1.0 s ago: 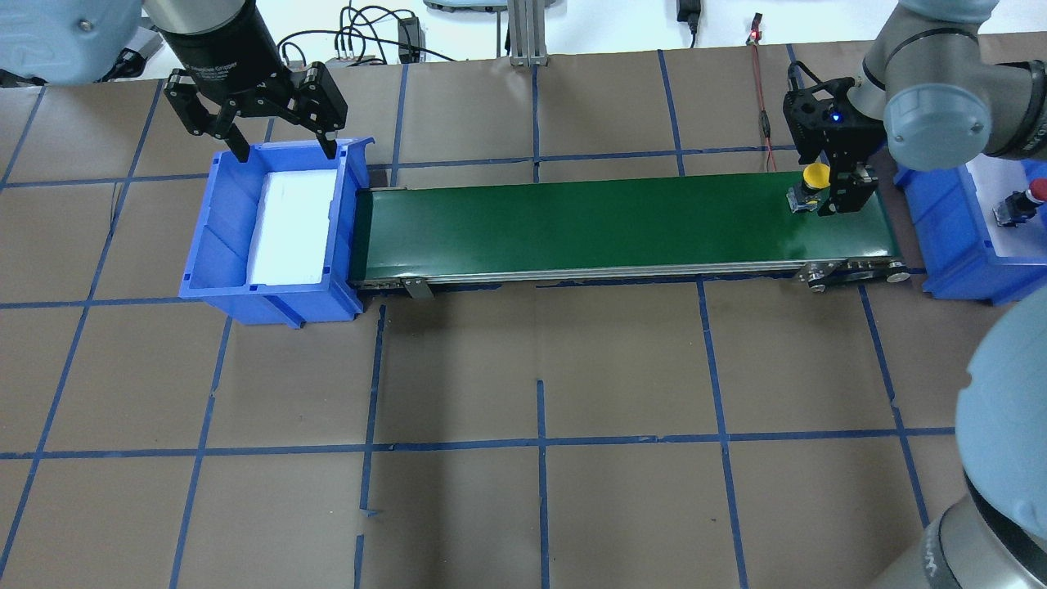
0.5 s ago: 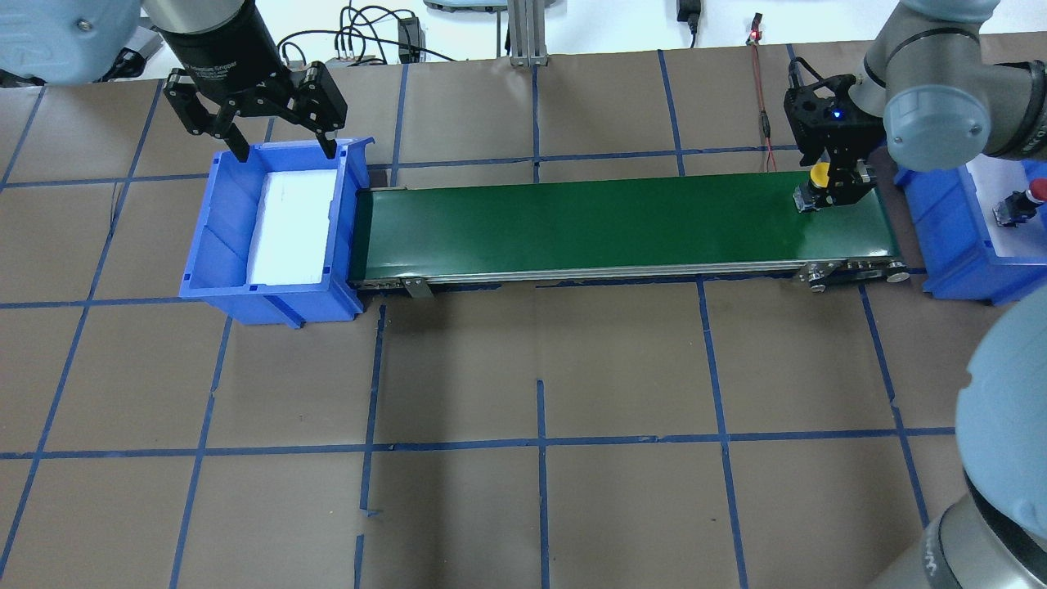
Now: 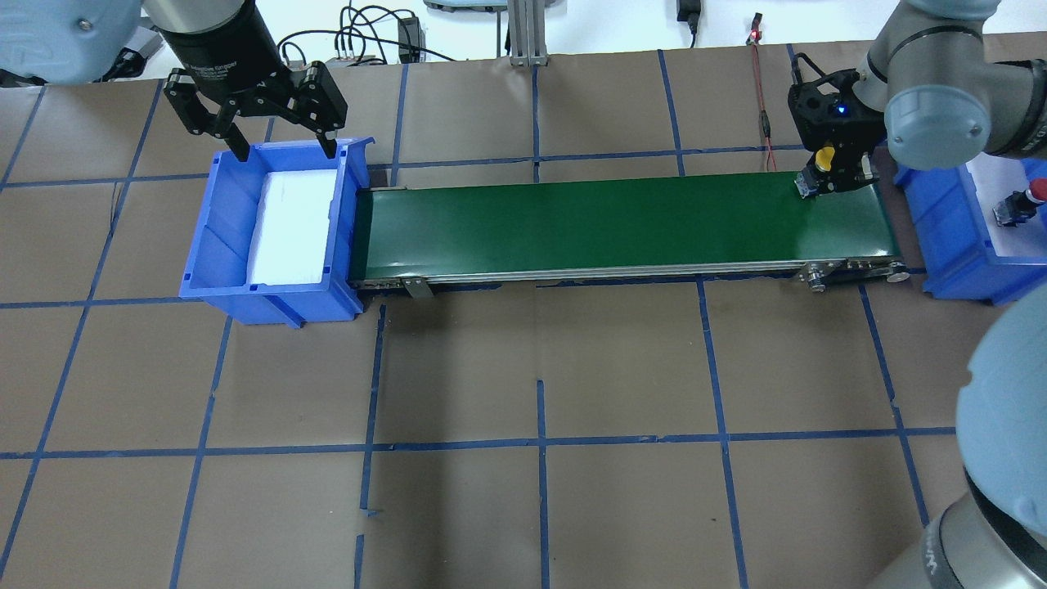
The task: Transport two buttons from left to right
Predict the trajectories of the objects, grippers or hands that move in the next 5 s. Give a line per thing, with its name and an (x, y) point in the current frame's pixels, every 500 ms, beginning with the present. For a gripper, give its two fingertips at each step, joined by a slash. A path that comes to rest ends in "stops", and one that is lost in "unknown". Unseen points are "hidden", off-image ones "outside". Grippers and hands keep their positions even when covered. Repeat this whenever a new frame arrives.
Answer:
yellow push button: (815, 172) (955, 114) (1021, 151) (1000, 179) (991, 187) stops
robot's right gripper: (826, 187)/(817, 164) (945, 133)/(940, 106) (1022, 173)/(1017, 148) (999, 200)/(993, 177) (986, 212)/(980, 189) (1007, 213)/(993, 163) (992, 178)/(986, 120) (874, 152)/(902, 97) (768, 136)/(823, 98) (733, 134)/(805, 118) (731, 137)/(806, 126)

